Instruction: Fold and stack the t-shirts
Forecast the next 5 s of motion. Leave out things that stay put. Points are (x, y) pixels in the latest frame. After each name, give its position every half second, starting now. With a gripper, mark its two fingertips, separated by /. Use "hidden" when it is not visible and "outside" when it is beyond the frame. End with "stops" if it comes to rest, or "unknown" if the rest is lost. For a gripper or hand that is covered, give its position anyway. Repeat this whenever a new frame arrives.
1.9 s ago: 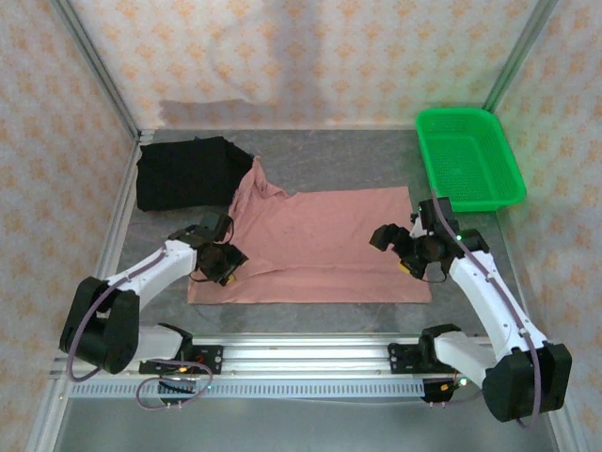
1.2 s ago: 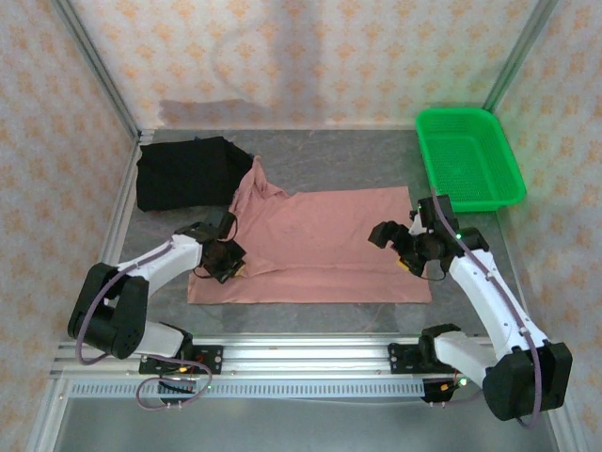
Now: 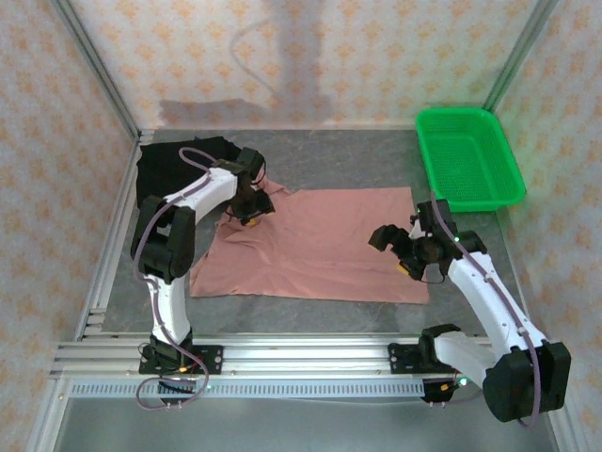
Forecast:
pink t-shirt: (311, 243) (311, 242) (311, 242) (311, 242) (311, 242) (311, 242) (311, 245) (309, 259) stops
robot's left gripper: (255, 220)/(268, 214) (227, 224)/(233, 220) (227, 258)/(227, 258) (238, 222)/(238, 222) (222, 228)/(234, 219) (216, 268)/(224, 261) (212, 278)/(220, 271) (206, 301)/(214, 293) (203, 226)/(222, 210) (267, 205)/(286, 200) (258, 210)/(278, 203)
robot's right gripper: (373, 245)/(397, 264) (359, 248)/(384, 266) (354, 248)/(380, 265) (357, 251)/(382, 268) (359, 251)/(384, 269) (361, 261)/(384, 275) (363, 268)/(385, 280) (376, 288)/(399, 300) (382, 231)/(411, 248) (389, 214)/(406, 225) (383, 242)/(397, 251)

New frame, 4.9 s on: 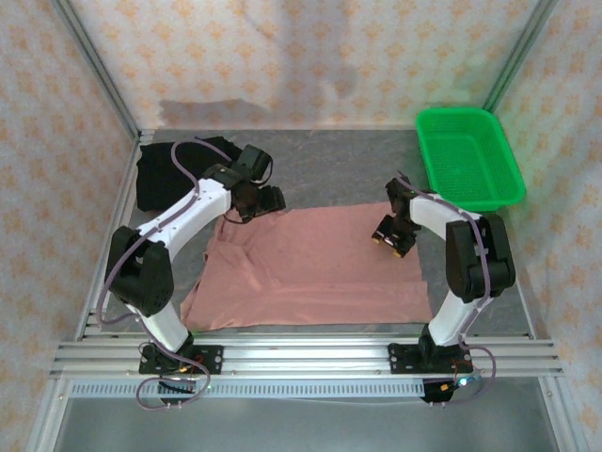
pink t-shirt: (308, 264) (315, 262) (322, 261) (326, 260) stops
robot's left gripper: (259, 213)/(279, 206) (246, 198)/(268, 188) (246, 176)/(267, 169) (253, 169)/(271, 166) (255, 172)/(271, 171) (257, 174)/(271, 173) (258, 174)/(270, 173) (263, 173)/(264, 173) (249, 155)/(249, 155) (236, 160)/(236, 160) (235, 160)/(235, 160)
robot's right gripper: (380, 242)/(394, 252) (406, 241)/(420, 250) (399, 212)/(424, 229) (407, 202)/(428, 218) (403, 202)/(424, 219) (403, 203)/(424, 219) (403, 203)/(423, 219) (408, 203)/(427, 220) (408, 195)/(426, 209) (406, 198)/(423, 207) (405, 192)/(422, 199)

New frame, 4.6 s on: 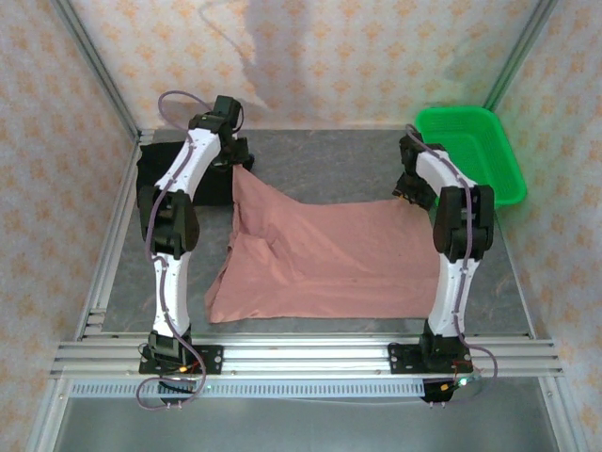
pink t-shirt: (325, 256) (325, 256) (322, 253) (321, 251) (321, 251) (321, 251) (321, 251) (320, 249) (319, 253) (320, 265) (321, 271)
robot's left gripper: (235, 160)/(235, 160) (235, 160)/(235, 160) (232, 159)/(232, 159) (224, 160)/(224, 160) (225, 167)/(225, 167) (223, 166)/(223, 166) (223, 168)/(223, 168) (222, 159)/(222, 159) (214, 165)/(214, 165) (213, 212)/(213, 212) (212, 261)/(212, 261)
robot's right gripper: (406, 199)/(423, 207) (405, 191)/(421, 197) (407, 189)/(423, 194) (405, 185)/(421, 191) (401, 181)/(417, 187) (400, 187)/(411, 190) (403, 188)/(403, 188) (418, 187)/(418, 187) (425, 195)/(425, 195) (432, 213)/(432, 213) (432, 237)/(432, 237)

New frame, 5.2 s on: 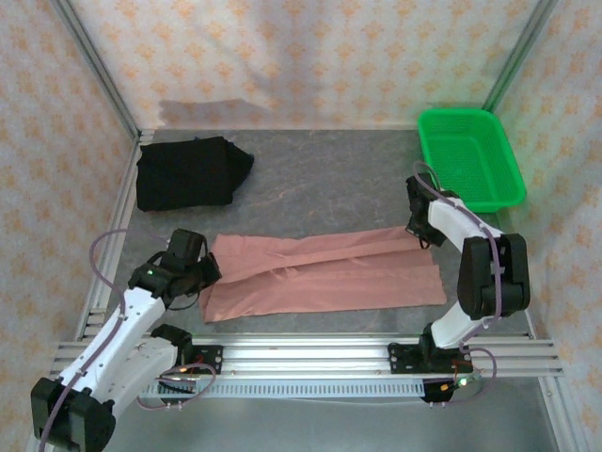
robot's left gripper: (214, 272)/(214, 272) (212, 295)/(217, 292) (210, 267)/(229, 254) (246, 255)/(262, 255) (247, 252)/(260, 254) (253, 256)/(259, 257) (260, 268)/(260, 268) (244, 259)/(254, 260) (247, 254)/(257, 256) (250, 253)/(259, 254) (255, 255)/(255, 255)
robot's right gripper: (432, 236)/(432, 236) (430, 247)/(434, 249) (404, 221)/(432, 242) (376, 232)/(401, 248) stops

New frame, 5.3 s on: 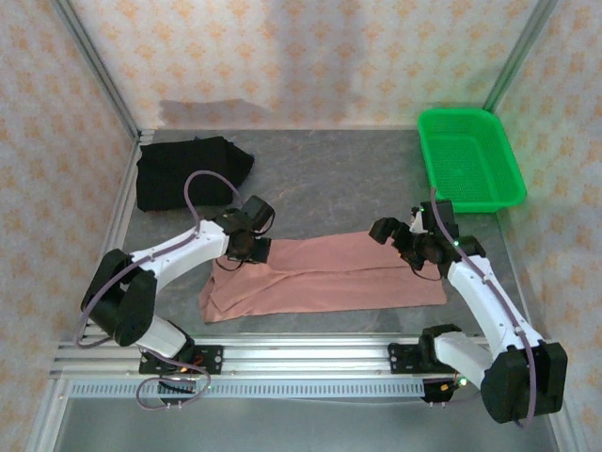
robot's left gripper: (257, 256)/(257, 256) (261, 272)/(261, 272) (273, 297)/(273, 297) (275, 310)/(282, 311) (234, 271)/(253, 263) (222, 285)/(226, 283) (234, 307)/(239, 306) (221, 290)/(228, 286) stops
robot's right gripper: (373, 234)/(398, 252) (373, 234)/(397, 253) (372, 236)/(396, 254) (371, 239)/(395, 258) (362, 247)/(386, 264) (364, 251)/(382, 262) (366, 250)/(384, 259) (358, 254)/(376, 264) (301, 287)/(315, 289) (273, 310)/(286, 310) (276, 312)/(279, 312)

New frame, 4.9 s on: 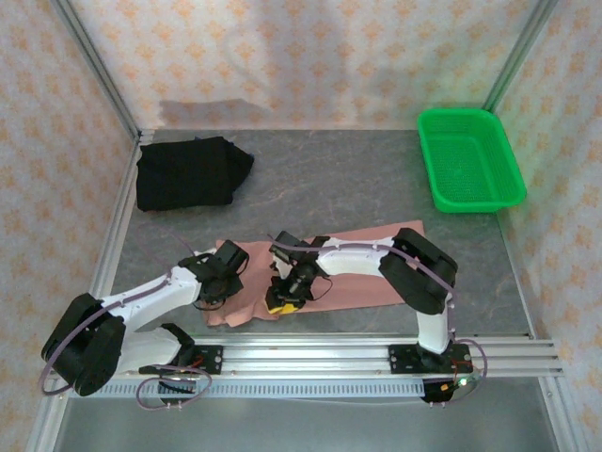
pink t-shirt: (322, 273) (321, 274) (320, 272) (330, 263) (344, 247) (346, 235) (346, 234) (346, 234) (341, 235) (328, 237) (315, 238)
robot's left gripper: (223, 289)/(229, 286) (222, 289)/(227, 286) (222, 284)/(228, 281) (233, 256)/(239, 254) (273, 194)/(278, 193) (278, 169)/(292, 162) (258, 111)/(281, 98) (285, 190)/(295, 188) (286, 183)/(292, 182) (292, 172)/(298, 170) (301, 162)/(319, 154)
robot's right gripper: (271, 311)/(281, 311) (285, 311)/(285, 311) (297, 298)/(314, 299) (380, 272)/(397, 280) (381, 284)/(397, 293) (339, 282)/(355, 295) (392, 236)/(418, 258) (403, 277)/(406, 279) (386, 290)/(387, 291) (333, 288)/(335, 289) (280, 290)/(290, 295)

